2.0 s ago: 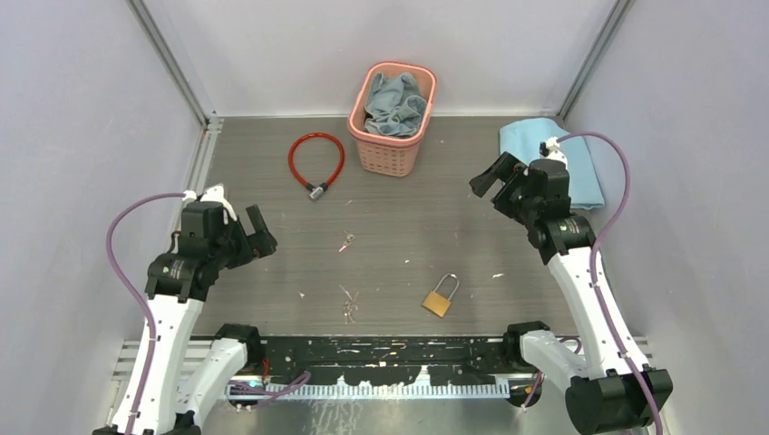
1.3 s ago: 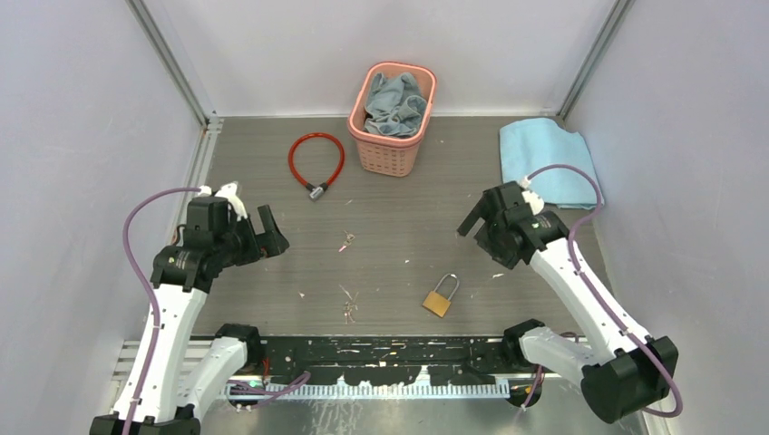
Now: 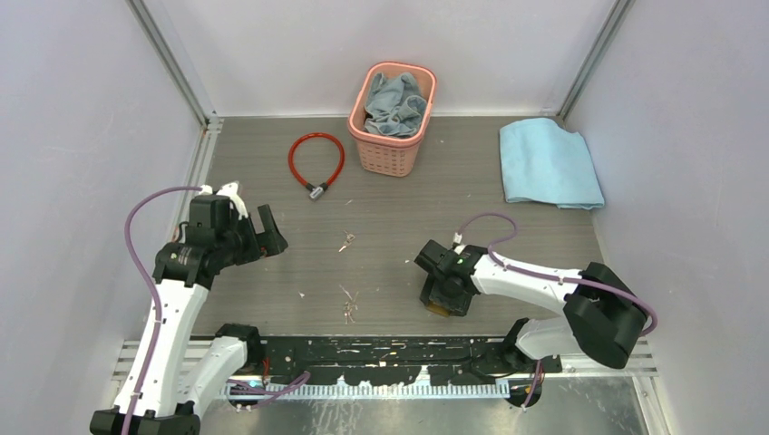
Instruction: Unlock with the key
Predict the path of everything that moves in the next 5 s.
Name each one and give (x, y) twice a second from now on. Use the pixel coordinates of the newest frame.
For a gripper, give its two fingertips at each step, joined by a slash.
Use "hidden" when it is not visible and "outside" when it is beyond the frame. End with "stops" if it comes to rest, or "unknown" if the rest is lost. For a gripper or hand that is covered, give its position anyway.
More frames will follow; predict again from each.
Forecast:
brass padlock: (442, 297) (436, 288) (404, 263) (394, 256) stops
robot's left gripper: (252, 252)/(286, 243) (252, 252)/(286, 243) (252, 253)/(286, 243) (259, 252)/(291, 244) (303, 266)/(332, 271) (320, 298)/(344, 304) (332, 303)/(355, 315) (341, 300)/(362, 310) (345, 299)/(358, 305) stops
robot's right gripper: (428, 303)/(450, 313) (423, 299)/(446, 305) (395, 277)/(418, 276) (383, 270)/(406, 266) (387, 258)/(421, 257) (401, 250)/(436, 251) (405, 255)/(439, 255) stops

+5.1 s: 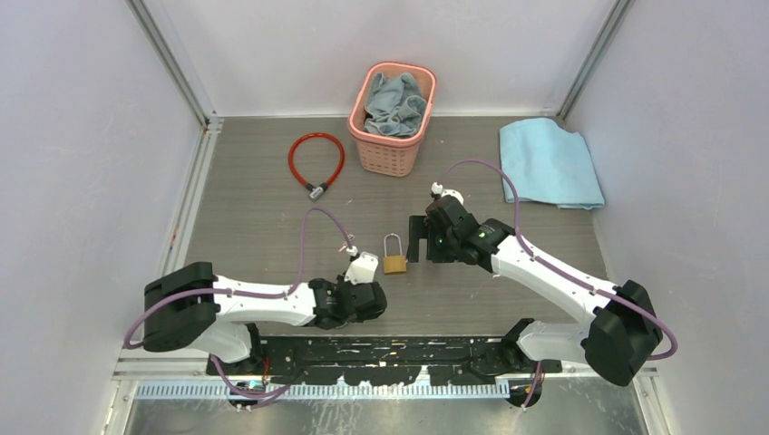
small silver keys on a ring: hidden hidden hidden hidden hidden (376, 293) hidden hidden hidden (393, 298) (395, 299)
robot's left gripper: (351, 302)/(358, 304) (354, 301)/(356, 301) (351, 304)/(352, 304) (351, 302)/(351, 302) (359, 299)/(360, 300) (376, 302)/(377, 303) (387, 301)/(388, 302) (389, 300)/(389, 301) (390, 302)/(390, 303) stops
robot's right gripper: (409, 255)/(443, 255) (409, 255)/(443, 255) (409, 253)/(443, 253) (406, 258)/(439, 260) (392, 261)/(421, 271) (386, 273)/(410, 286) (390, 294)/(415, 305) (389, 292)/(413, 302) (391, 293)/(409, 301) (393, 293)/(404, 299) (397, 294)/(403, 298)

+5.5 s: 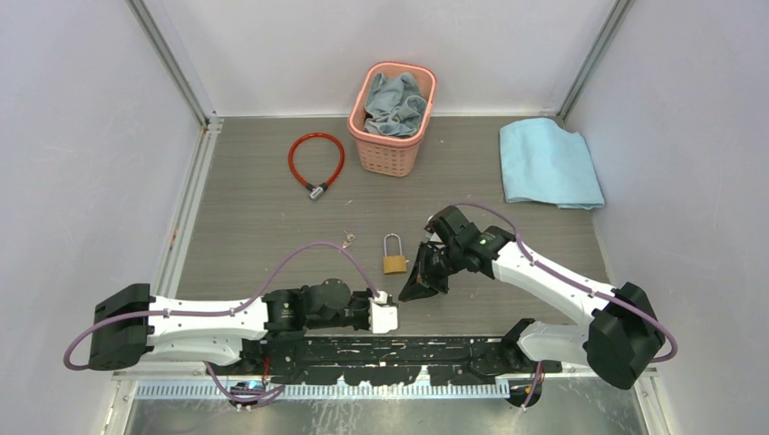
small silver keys on a ring: (396, 300) (398, 297) (400, 283) (403, 276) (406, 269) (402, 263) (397, 261) (390, 261) (389, 261) (387, 265) (385, 271)
robot's left gripper: (396, 306)/(396, 307) (396, 298)/(397, 313) (392, 282)/(398, 320) (374, 256)/(393, 289) (361, 253)/(381, 279) (355, 265)/(377, 286) (372, 262)/(385, 280) (383, 257)/(390, 270) (387, 257)/(390, 264) stops
robot's right gripper: (401, 298)/(401, 298) (401, 294)/(402, 294) (406, 278)/(406, 278) (408, 264)/(408, 264) (409, 258)/(409, 258) (407, 258)/(408, 257) (399, 250)/(400, 250) (393, 253)/(393, 253) (390, 254)/(390, 253) (389, 254)/(390, 253) (388, 254)/(395, 244)

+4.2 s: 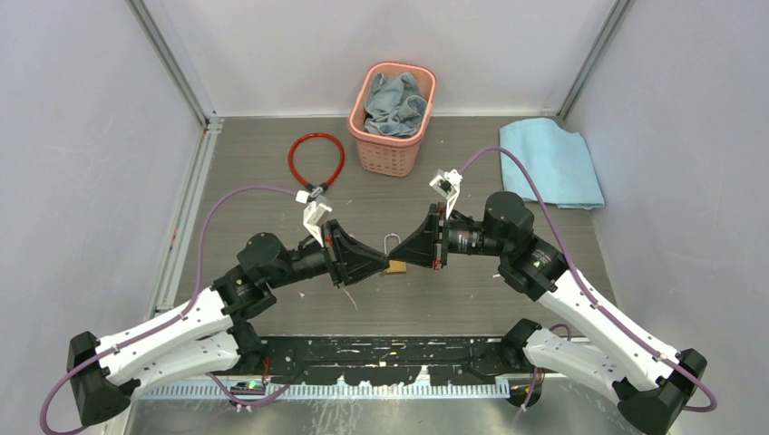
brass padlock: (394, 256) (394, 256) (394, 256) (394, 256) (394, 256) (394, 256) (394, 256) (394, 256) (394, 256) (404, 257) (414, 258)
small silver keys on a ring: (388, 262) (386, 268) (380, 276) (367, 288) (357, 297) stops
robot's left gripper: (388, 258)/(389, 262) (389, 259)/(389, 260) (382, 267)/(383, 267) (367, 279)/(368, 280) (358, 289)/(358, 289) (352, 293)/(353, 293) stops
robot's right gripper: (390, 253)/(390, 253) (389, 254)/(390, 253) (389, 251)/(407, 239) (403, 233)/(436, 231) (413, 237)/(448, 239) (412, 247)/(448, 250) (394, 260)/(429, 262) (381, 269)/(414, 266) (383, 268)/(406, 265) (387, 265)/(409, 265) (410, 263)/(431, 272)

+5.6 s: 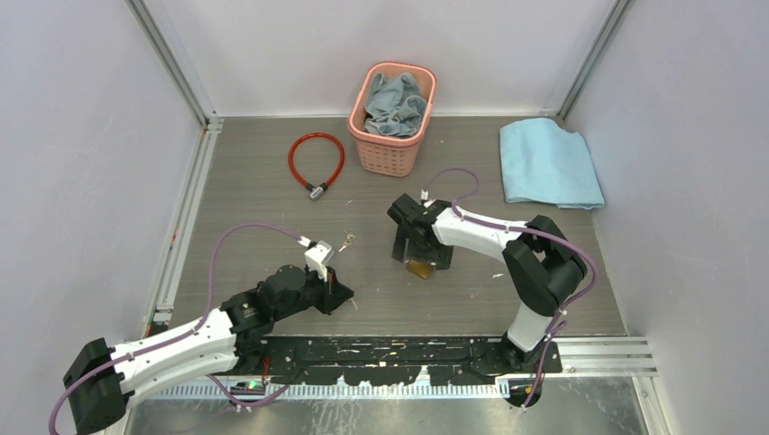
brass padlock: (424, 261) (424, 261) (424, 261) (425, 260) (426, 260) (427, 260) (427, 261) (429, 256) (432, 245) (435, 236) (438, 227)
small silver keys on a ring: (353, 299) (353, 298) (353, 298) (353, 297) (353, 297) (353, 296) (353, 296) (353, 295) (357, 289) (365, 278) (372, 268)
robot's left gripper: (352, 291)/(352, 291) (352, 290)/(352, 291) (352, 290)/(352, 290) (352, 290)/(352, 290) (351, 289)/(352, 290) (351, 289)/(352, 289) (351, 289)/(352, 289) (351, 289)/(352, 289) (353, 284)/(354, 284) (358, 280)/(358, 280) (369, 267)/(370, 268)
robot's right gripper: (404, 260)/(437, 267) (404, 262)/(437, 268) (412, 262)/(441, 275) (413, 260)/(440, 275) (409, 260)/(435, 274) (412, 263)/(436, 275) (414, 266)/(434, 277) (414, 262)/(434, 274) (415, 243)/(435, 257) (418, 232)/(434, 249) (424, 222)/(439, 241)

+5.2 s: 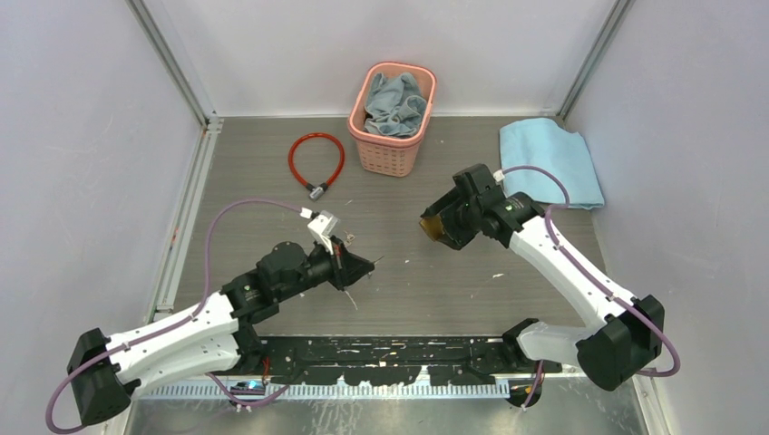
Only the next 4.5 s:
brass padlock: (439, 224) (443, 226) (431, 234) (427, 238) stops
small silver keys on a ring: (375, 264) (390, 258) (401, 255) stops
robot's left gripper: (373, 264)/(373, 264) (388, 256)/(388, 256) (400, 254)/(401, 255) stops
robot's right gripper: (424, 217)/(438, 237) (430, 215)/(438, 239) (417, 225)/(429, 248) (412, 229)/(424, 252) stops

